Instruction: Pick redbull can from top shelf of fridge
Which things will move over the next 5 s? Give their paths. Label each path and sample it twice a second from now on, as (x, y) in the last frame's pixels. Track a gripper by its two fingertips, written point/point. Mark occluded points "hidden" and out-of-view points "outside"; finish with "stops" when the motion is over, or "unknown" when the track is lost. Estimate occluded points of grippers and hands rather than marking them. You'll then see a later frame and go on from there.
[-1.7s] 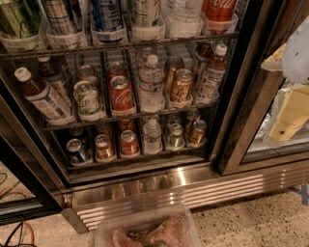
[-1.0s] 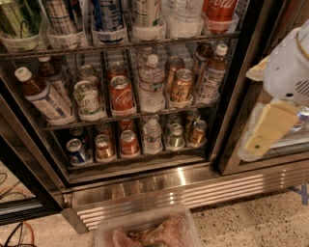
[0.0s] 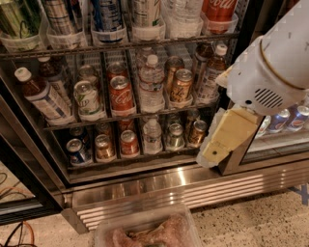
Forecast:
robot gripper with yellow fingers: (201, 164)/(216, 81) (168, 153)/(174, 108) (135, 142)/(132, 136) (127, 144)/(124, 137) (102, 138)/(98, 130) (75, 127)/(71, 118) (66, 121)/(63, 112) (54, 116)/(49, 106) (39, 99)/(35, 89) (32, 80)/(28, 70) (25, 66)/(22, 56)

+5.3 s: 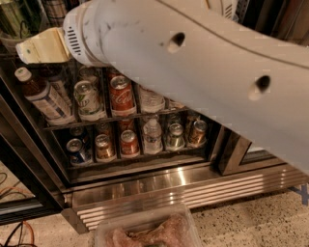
robot gripper with yellow fingers: (21, 57)/(18, 47) (25, 40)/(35, 32) (28, 33)/(47, 26) (29, 33)/(55, 25) (29, 25)/(60, 18) (27, 14)/(64, 9) (24, 8)/(68, 4) (26, 7)/(69, 3) (29, 6)/(70, 3) (34, 6)/(71, 3) (39, 6)/(72, 2)

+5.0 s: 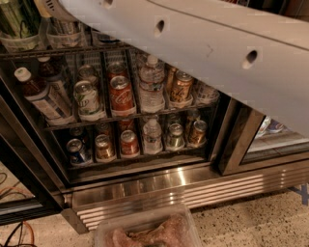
silver and blue Red Bull can: (63, 18) (64, 17) (64, 16) (64, 16) (65, 15) (70, 15) (84, 16) (89, 18) (87, 19) (84, 19) (76, 25)
robot gripper with yellow fingers: (39, 6)/(72, 2) (43, 2)/(75, 0) (44, 2)/(76, 0) (45, 2)/(76, 0) (46, 1)/(77, 0) (47, 1)/(77, 0) outside outside outside outside outside

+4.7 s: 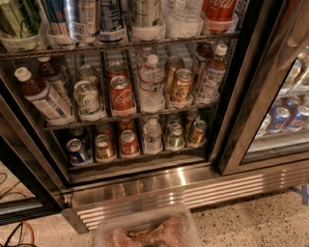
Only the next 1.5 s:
silver and blue Red Bull can: (84, 19) (73, 29) (60, 50) (51, 68)
robot gripper with yellow fingers: outside (42, 14)/(83, 9) (34, 37)/(73, 31) (26, 60)/(64, 53)

